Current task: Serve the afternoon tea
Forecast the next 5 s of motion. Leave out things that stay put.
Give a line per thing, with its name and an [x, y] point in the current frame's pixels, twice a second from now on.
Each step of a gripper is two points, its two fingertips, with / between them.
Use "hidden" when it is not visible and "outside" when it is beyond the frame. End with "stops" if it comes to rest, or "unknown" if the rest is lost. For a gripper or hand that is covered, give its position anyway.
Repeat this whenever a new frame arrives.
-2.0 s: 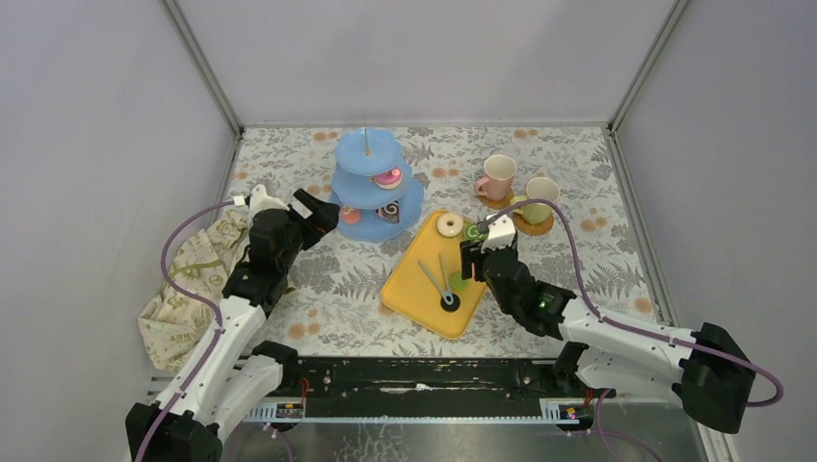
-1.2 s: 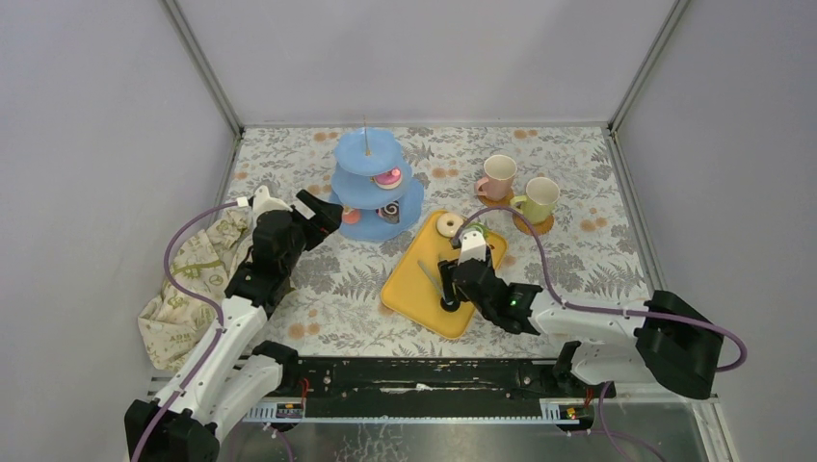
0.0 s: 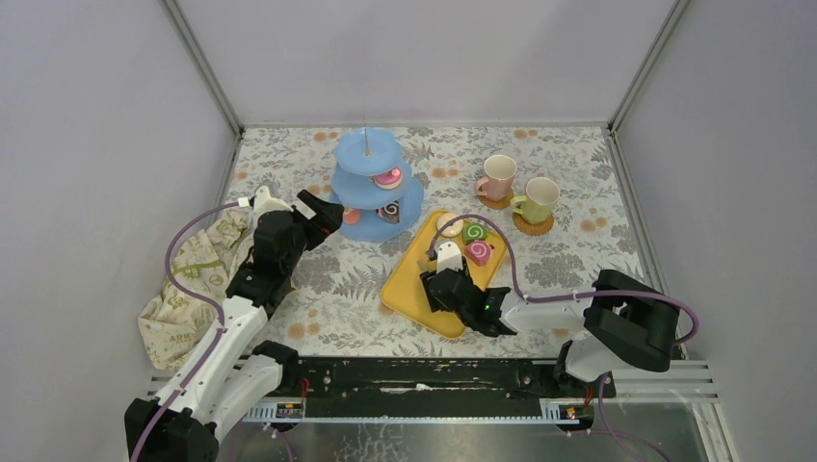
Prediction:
light blue tongs: [439, 278] [438, 278] [435, 276] [434, 264] hidden [449, 227] [449, 228] [449, 228] [449, 225] stops
robot's right gripper: [429, 290]/[451, 281] [428, 289]/[447, 282] [433, 289]/[443, 285] [429, 276]/[438, 273] [446, 239]/[456, 237] [447, 234]/[457, 233] [443, 236]/[453, 235] [444, 236]/[453, 236] [444, 233]/[454, 233] [442, 222]/[451, 223] [441, 230]/[451, 231]

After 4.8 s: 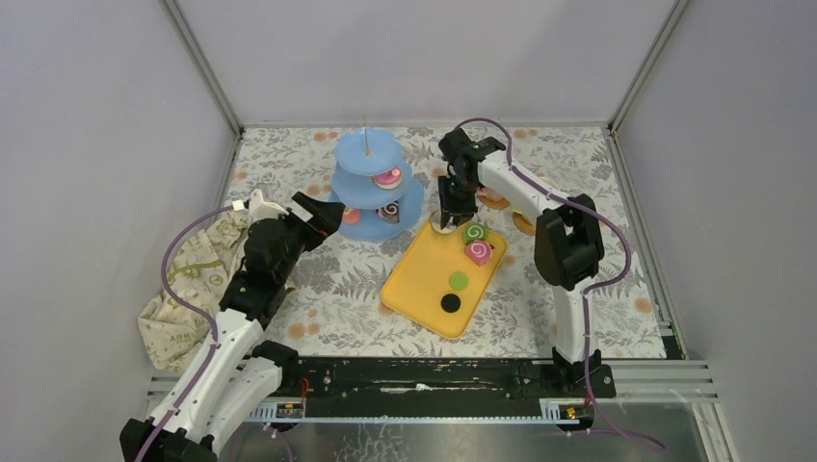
light blue tongs: [449, 219] [449, 223] [451, 226] [453, 228] [448, 233] [442, 238] [437, 242] [403, 249] [374, 248] [360, 243] [353, 238]
white donut: [443, 222] [444, 221] [445, 221] [449, 218] [443, 219] [436, 221] [429, 222] [391, 228] [360, 230] [348, 228] [344, 224]
robot's right gripper: [442, 227]/[452, 228] [444, 230]/[451, 231] [447, 234]/[452, 234] [452, 234]/[457, 234] [455, 235]/[460, 235] [457, 233]/[462, 233] [435, 248]/[441, 248] [401, 259]/[406, 257] [370, 265]/[375, 263] [358, 262]/[363, 260] [350, 254]/[355, 252]

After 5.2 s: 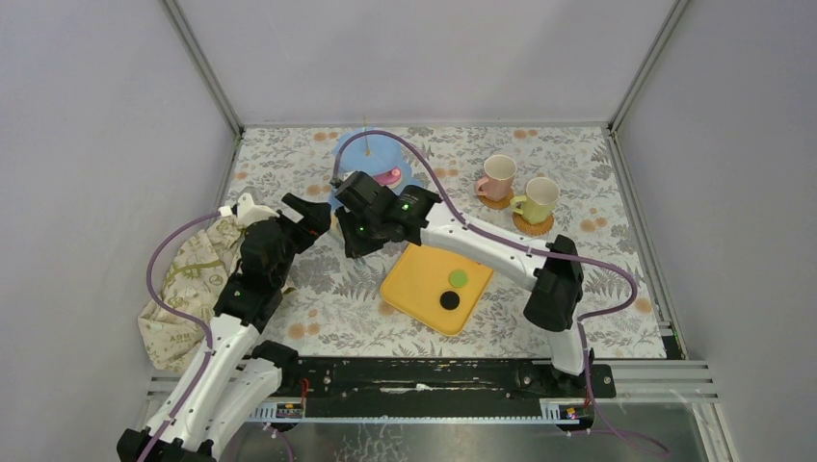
light blue tongs: [350, 236] [354, 219] [356, 213] [357, 209] [357, 206] [357, 204] [357, 201] stops
white donut: [342, 222] [345, 204] [346, 197] [347, 192] [348, 188] [349, 186] stops
robot's right gripper: [348, 253]/[354, 251] [354, 232]/[360, 231] [355, 223]/[360, 222] [354, 219]/[359, 219] [353, 214]/[358, 213] [353, 209]/[359, 209] [354, 207]/[359, 207] stops

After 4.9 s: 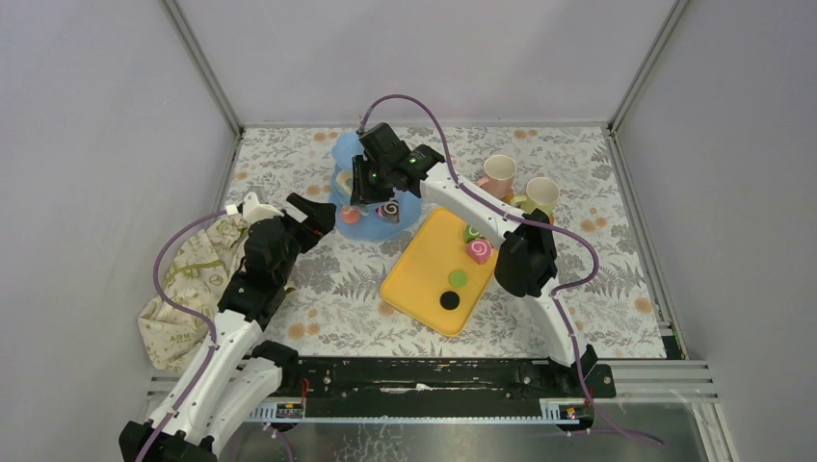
light blue tongs: [357, 197] [358, 196] [359, 195] [376, 215] [415, 236] [459, 248] [483, 264] hidden hidden hidden hidden
robot's left gripper: [309, 225]/[334, 205] [309, 225]/[334, 205] [309, 225]/[334, 205] [308, 224]/[333, 205] [308, 224]/[332, 204] [310, 225]/[334, 206] [314, 224]/[337, 205] [324, 223]/[349, 206] stops
robot's right gripper: [352, 202]/[361, 202] [352, 204]/[361, 203] [353, 201]/[361, 201] [364, 221]/[371, 220] [415, 249]/[422, 248] [457, 259]/[464, 259] [490, 286]/[497, 286] [497, 297]/[503, 298] [488, 301]/[496, 301] [480, 299]/[490, 299] [477, 286]/[488, 287]

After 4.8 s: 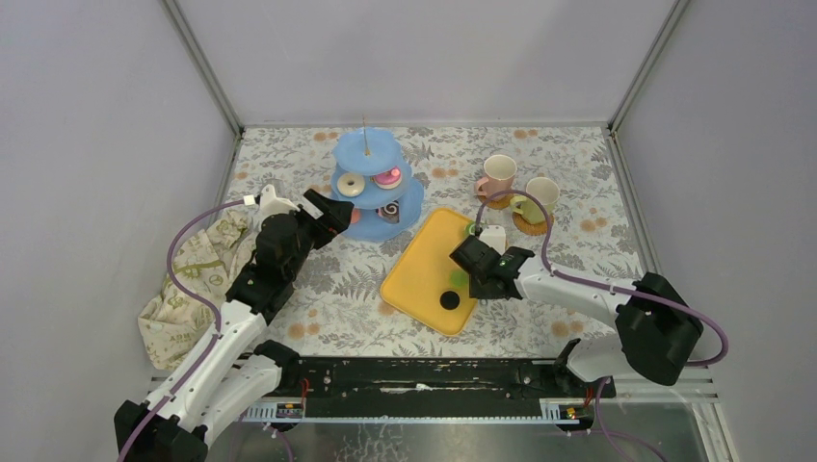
robot's right gripper: [477, 290]/[487, 290] [479, 280]/[493, 281] [473, 272]/[493, 274] [476, 286]/[498, 287] [477, 286]/[490, 286] [477, 285]/[489, 286] [475, 283]/[490, 284] [477, 282]/[486, 281] [478, 278]/[485, 278] [477, 281]/[485, 281] [478, 290]/[485, 290]

